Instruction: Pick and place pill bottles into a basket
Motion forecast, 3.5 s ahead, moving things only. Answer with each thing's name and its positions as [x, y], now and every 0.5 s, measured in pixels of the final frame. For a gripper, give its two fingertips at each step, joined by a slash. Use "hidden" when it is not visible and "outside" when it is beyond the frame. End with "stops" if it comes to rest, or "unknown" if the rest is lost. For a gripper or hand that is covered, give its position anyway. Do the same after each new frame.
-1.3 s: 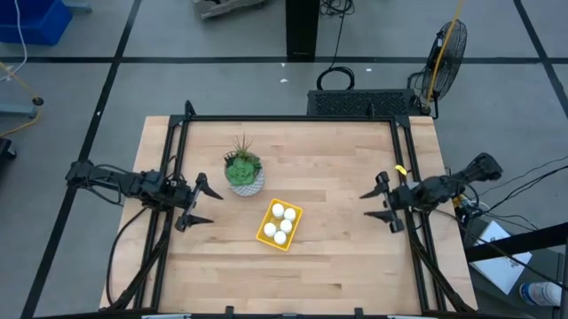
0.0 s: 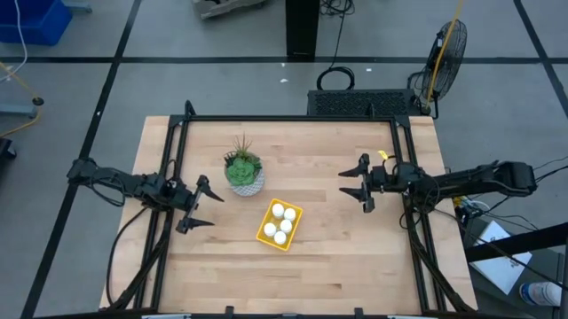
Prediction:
robot's left gripper: [224, 202]/[214, 224] [225, 190]/[221, 213] stops
robot's right gripper: [339, 187]/[338, 174] [337, 183]/[337, 171] [340, 179]/[340, 166] [351, 179]/[351, 167] [353, 178]/[355, 166] [356, 175]/[358, 163] stops

